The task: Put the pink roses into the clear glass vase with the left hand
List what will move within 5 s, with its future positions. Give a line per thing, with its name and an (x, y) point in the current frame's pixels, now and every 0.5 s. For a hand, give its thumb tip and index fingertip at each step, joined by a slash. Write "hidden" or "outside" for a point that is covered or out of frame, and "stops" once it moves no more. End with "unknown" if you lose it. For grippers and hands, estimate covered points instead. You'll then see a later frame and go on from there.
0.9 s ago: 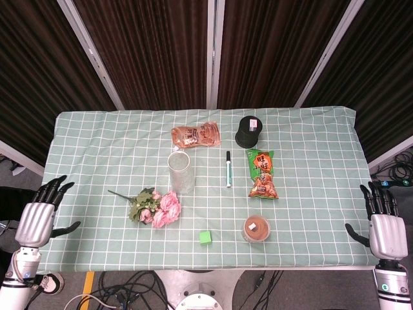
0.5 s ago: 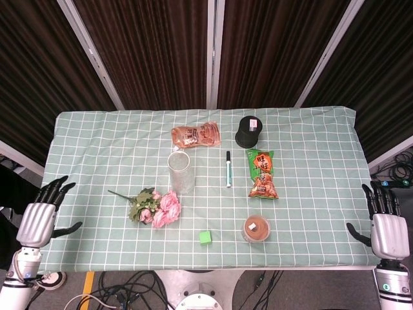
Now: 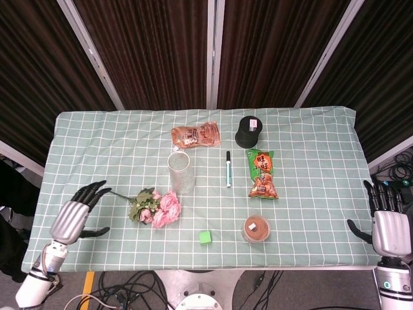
pink rose bouquet: (154, 207) (154, 207) (154, 207) (154, 207) (154, 208) (153, 209) (147, 208) (112, 180) (77, 134) (67, 115) (87, 106)
left robot hand: (109, 229)/(111, 189) (139, 231)/(149, 190) (151, 227)/(161, 188) (161, 229)/(175, 193) (163, 228)/(177, 192) (159, 224)/(175, 194) (153, 220)/(166, 196) (117, 194)/(129, 163) (76, 159)/(77, 110) (72, 132)/(44, 89) (92, 104)/(57, 84)
right robot hand: (348, 220)/(365, 181) (349, 218)/(366, 178) (350, 218)/(367, 178) (352, 219)/(370, 180) (354, 220)/(372, 181) stops

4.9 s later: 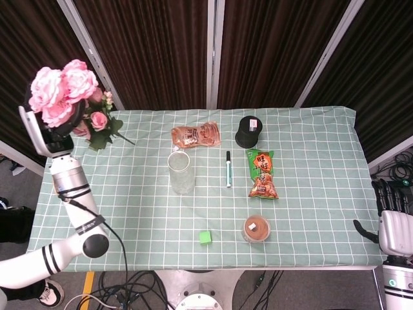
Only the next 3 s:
pink rose bouquet: (77, 105) (127, 110) (140, 120) (156, 132) (174, 144) (183, 146) (183, 146)
left robot hand: (83, 103)/(45, 83) (130, 106)/(102, 90) (145, 117)/(121, 99) (162, 132)/(143, 107) (175, 146)/(162, 109) (149, 144)/(126, 105) (114, 141)/(83, 105)

